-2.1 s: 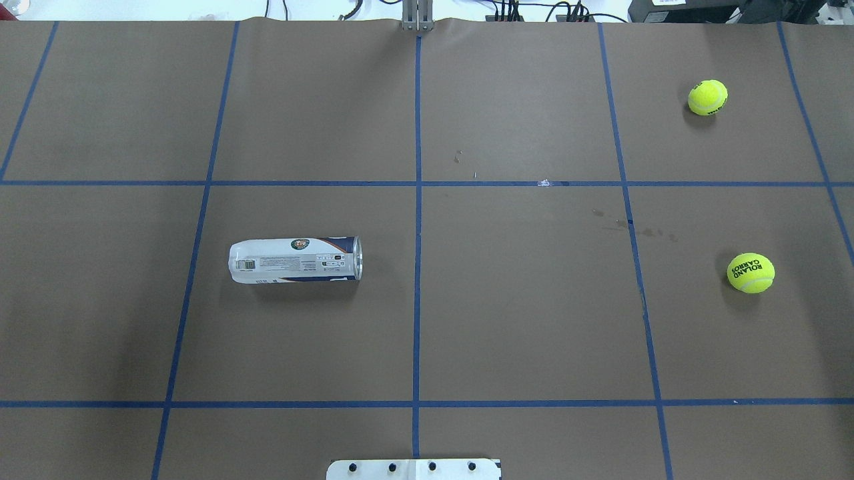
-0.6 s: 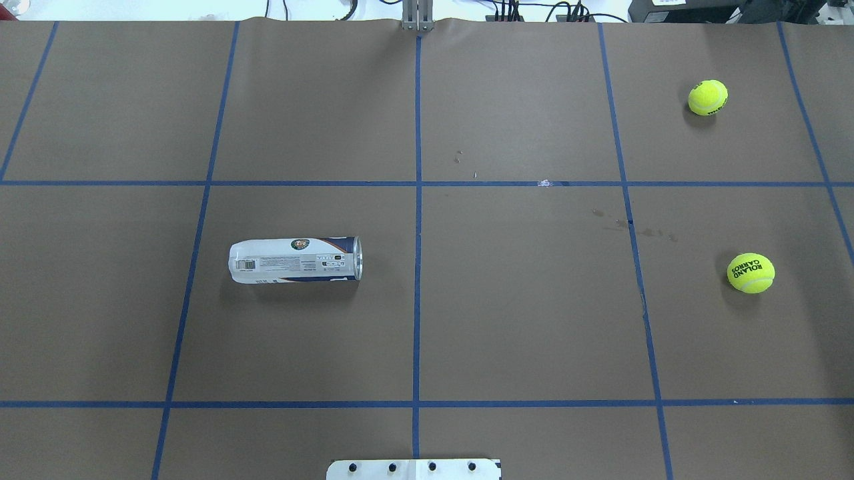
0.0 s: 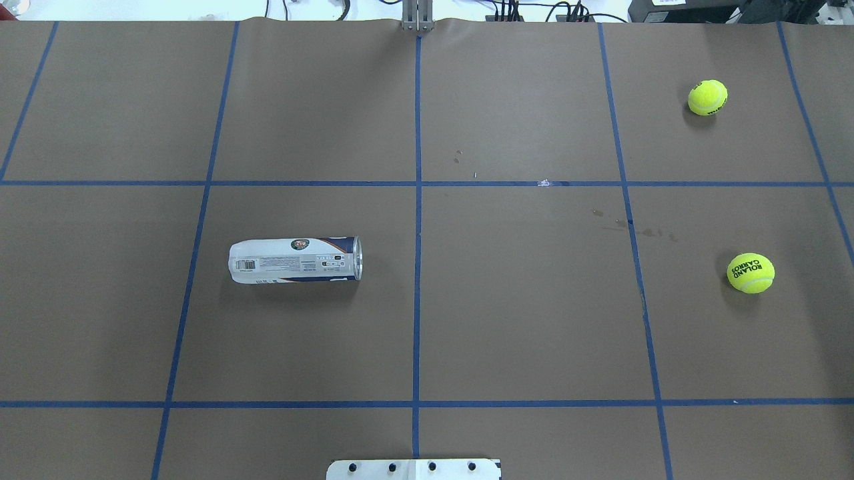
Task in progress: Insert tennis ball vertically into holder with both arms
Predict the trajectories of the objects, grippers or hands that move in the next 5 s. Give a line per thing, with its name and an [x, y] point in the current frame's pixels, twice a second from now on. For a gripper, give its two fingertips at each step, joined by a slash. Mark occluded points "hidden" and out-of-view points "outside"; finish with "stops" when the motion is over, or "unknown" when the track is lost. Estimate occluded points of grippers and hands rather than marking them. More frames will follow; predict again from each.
clear tennis ball can: [295, 260] [295, 260] [295, 260] [295, 260] [295, 260] [295, 260] [295, 260] [295, 261] [293, 274] [294, 283] [296, 286]
robot's left gripper: outside [69, 36]/[91, 76] [200, 79]/[211, 123] [267, 127]/[272, 175] [309, 168]/[312, 217] [331, 190]/[333, 240] [343, 212]/[342, 262] [352, 216]/[351, 265] [352, 221]/[351, 268] [351, 226]/[351, 272] [357, 225]/[364, 271]

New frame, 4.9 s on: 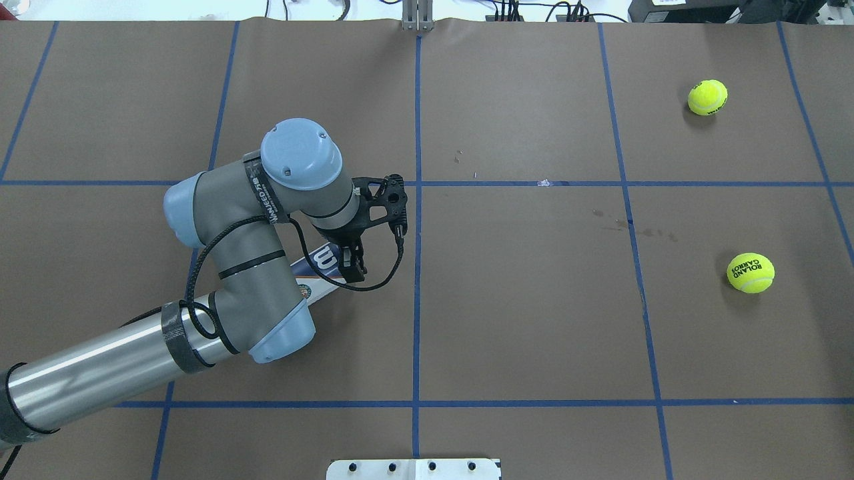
clear tennis ball can: [296, 285] [294, 287] [292, 288] [292, 288] [293, 288] [294, 288] [295, 289] [304, 286] [347, 269] [401, 248] [440, 230]
robot's left gripper: [357, 225]/[359, 271] [347, 225]/[366, 268] [311, 228]/[338, 268] [312, 236]/[341, 274] [323, 237]/[352, 272] [325, 239]/[353, 274] [329, 248]/[356, 282] [342, 248]/[364, 278] [388, 225]/[408, 260] [444, 200]/[460, 245] [467, 188]/[476, 237]

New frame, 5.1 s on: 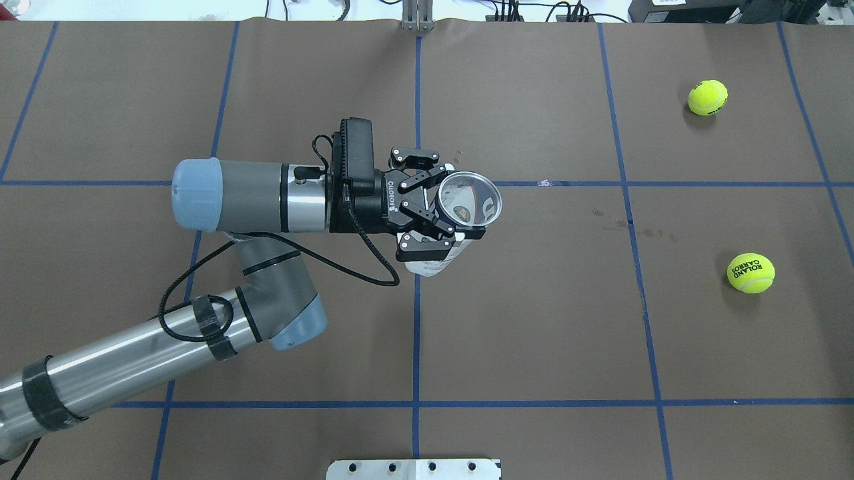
clear tennis ball can: [450, 225] [448, 204] [439, 220] [436, 242] [433, 253] [431, 257] [430, 260] [429, 263] [428, 267] stops
robot's left gripper: [474, 181]/[483, 230] [463, 158]/[473, 206] [447, 171]/[456, 214] [446, 200]/[455, 241] [437, 211]/[446, 251] [427, 208]/[438, 255] [423, 209]/[434, 257] [420, 212]/[430, 261] [416, 218]/[426, 267] [407, 225]/[415, 275] [403, 227]/[411, 277]

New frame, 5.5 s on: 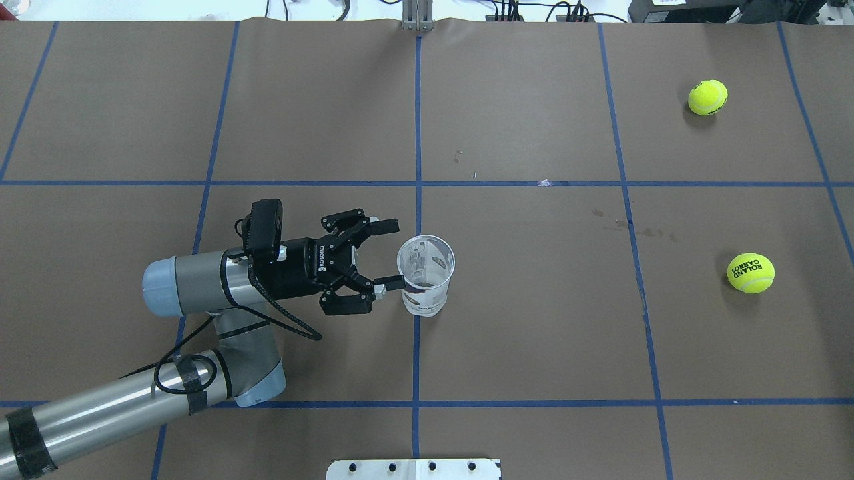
robot's left gripper: [399, 225]/[406, 278] [373, 194]/[379, 251] [357, 210]/[354, 267] [365, 228]/[360, 283] [369, 220]/[365, 277] [381, 221]/[381, 278] [397, 241]/[399, 298] [426, 255]/[430, 313] [440, 252]/[445, 311] stops

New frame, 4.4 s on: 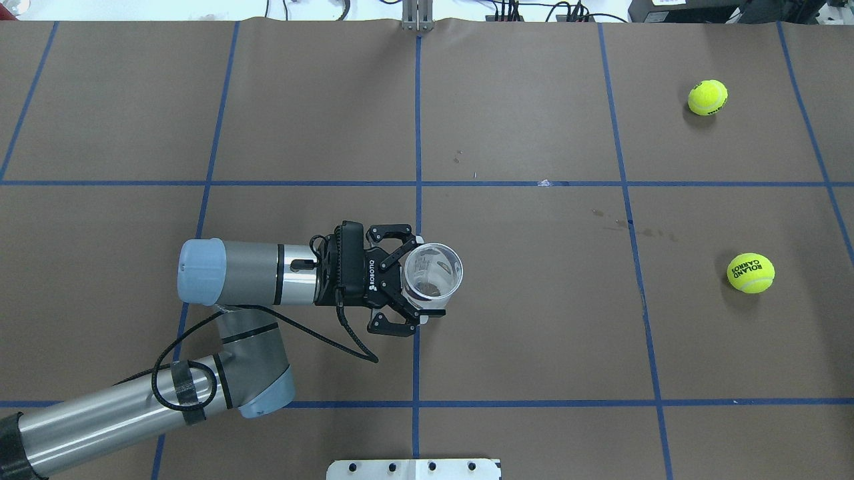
yellow tennis ball: [750, 273] [750, 273] [750, 273] [750, 273] [750, 273] [750, 273] [750, 273] [750, 273] [750, 273] [750, 273] [717, 251]
robot's right gripper: outside outside outside outside [840, 206]/outside [761, 230]/[814, 237] [743, 242]/[793, 245] [730, 257]/[780, 258] [727, 269]/[776, 270] [726, 275]/[763, 274] [709, 262]/[743, 261]

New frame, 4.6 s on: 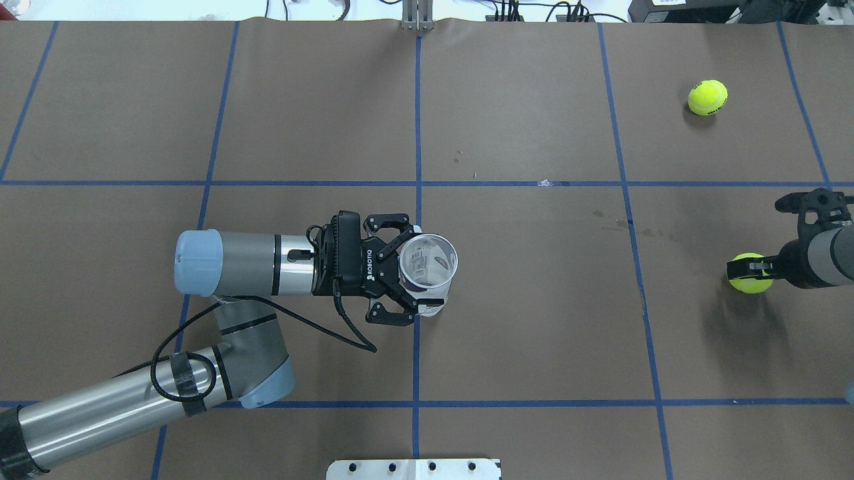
yellow tennis ball: [750, 273] [711, 247] [673, 220] [595, 210] [506, 203] [444, 222] [430, 248] [426, 271] [421, 283] [417, 286] [414, 286]
robot's right gripper: [726, 275]/[761, 274] [704, 257]/[737, 256] [646, 214]/[679, 220] [550, 158]/[586, 178] [475, 172]/[514, 197] [427, 211]/[469, 235] [415, 230]/[458, 252] [409, 223]/[469, 254] [413, 221]/[474, 251] [474, 187]/[536, 209] [571, 140]/[634, 148]

